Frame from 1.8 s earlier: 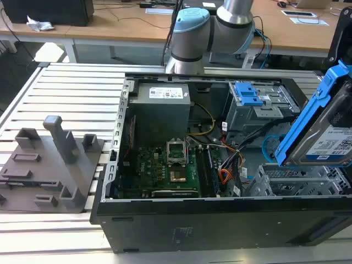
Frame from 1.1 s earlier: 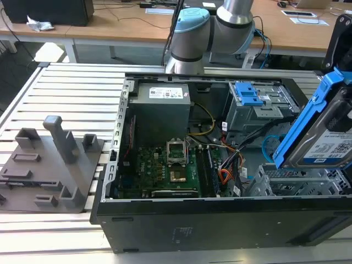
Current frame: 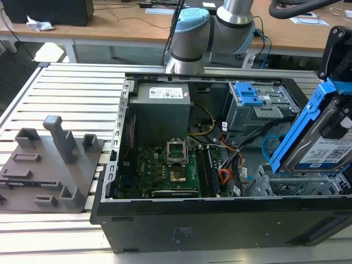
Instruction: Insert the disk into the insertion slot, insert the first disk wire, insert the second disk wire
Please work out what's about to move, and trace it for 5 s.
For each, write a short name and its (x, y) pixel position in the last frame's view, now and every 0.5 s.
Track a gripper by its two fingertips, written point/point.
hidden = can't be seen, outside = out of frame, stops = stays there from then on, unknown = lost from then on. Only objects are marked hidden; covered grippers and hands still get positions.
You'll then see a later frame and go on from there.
hard disk in blue caddy: (327, 131) (325, 133) (323, 135) (322, 136) (321, 137) (320, 139) (319, 140) stops
gripper: (317, 118)/(328, 133) (316, 119)/(326, 134) (314, 121)/(325, 137) (313, 123)/(323, 138) (312, 124)/(322, 139) (312, 125)/(321, 140) (310, 127)/(320, 142) stops

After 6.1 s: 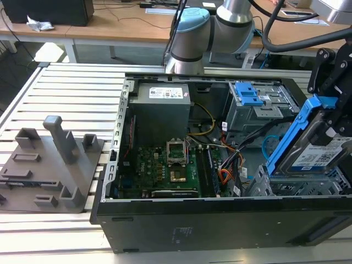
hard disk in blue caddy: (316, 140) (314, 142) (312, 144) (311, 147) (309, 149) (307, 151) (305, 153) (302, 159) (298, 165) (294, 172) (290, 178)
gripper: (307, 126)/(316, 140) (306, 127)/(314, 140) (303, 128)/(311, 141) (301, 131)/(309, 144) (299, 134)/(307, 147) (297, 137)/(304, 150) (296, 138)/(303, 151) (296, 138)/(303, 152) (295, 136)/(304, 153) (297, 141)/(301, 149) (299, 144)/(299, 145)

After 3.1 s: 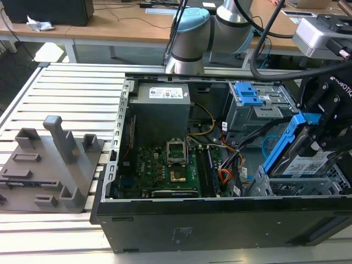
hard disk in blue caddy: (305, 153) (301, 160) (297, 166) (293, 173) (290, 179) (288, 182) stops
gripper: (296, 138)/(303, 151) (296, 138)/(303, 152) (295, 136)/(304, 153) (297, 141)/(301, 148) (299, 144)/(299, 144) (299, 144)/(299, 144) (302, 144)/(302, 144) (314, 143)/(314, 143) (313, 132)/(313, 132) (302, 131)/(302, 131) (298, 132)/(299, 132)

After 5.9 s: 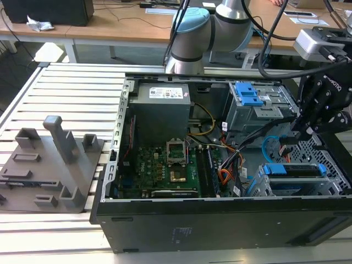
red and orange power wire with black connector: (288, 148) (288, 148) (288, 148) (288, 148) (288, 149) (287, 149) (290, 151) (293, 154) (296, 157) (299, 160) (299, 160)
gripper: (296, 130)/(300, 136) (292, 130)/(297, 138) (289, 133)/(293, 141) (288, 135)/(292, 144) (289, 138)/(291, 141) (289, 138)/(291, 141) (300, 139)/(301, 142) (307, 152)/(309, 155) (306, 158)/(308, 161) stops

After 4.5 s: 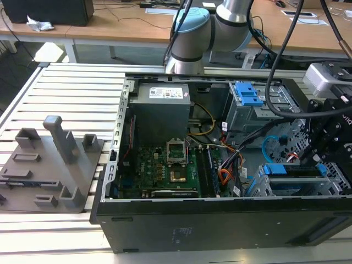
gripper: (305, 158)/(306, 162) (304, 160)/(306, 163) (304, 160)/(306, 164) (305, 160)/(307, 164) (305, 160)/(307, 163) (304, 162)/(306, 165) (303, 162)/(305, 166) (304, 159)/(308, 166) (311, 149)/(315, 156) (315, 147)/(315, 148) (306, 148)/(306, 148)

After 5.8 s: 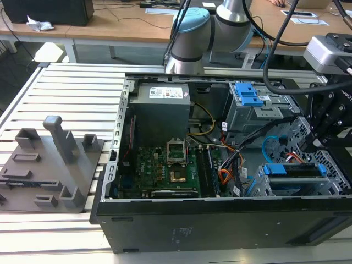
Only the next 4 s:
gripper: (306, 148)/(306, 148) (305, 147)/(306, 148) (302, 142)/(308, 152) (292, 129)/(297, 137) (286, 129)/(291, 137) (285, 130)/(292, 139) (280, 131)/(287, 139) (276, 133)/(283, 141) (275, 135)/(282, 143)

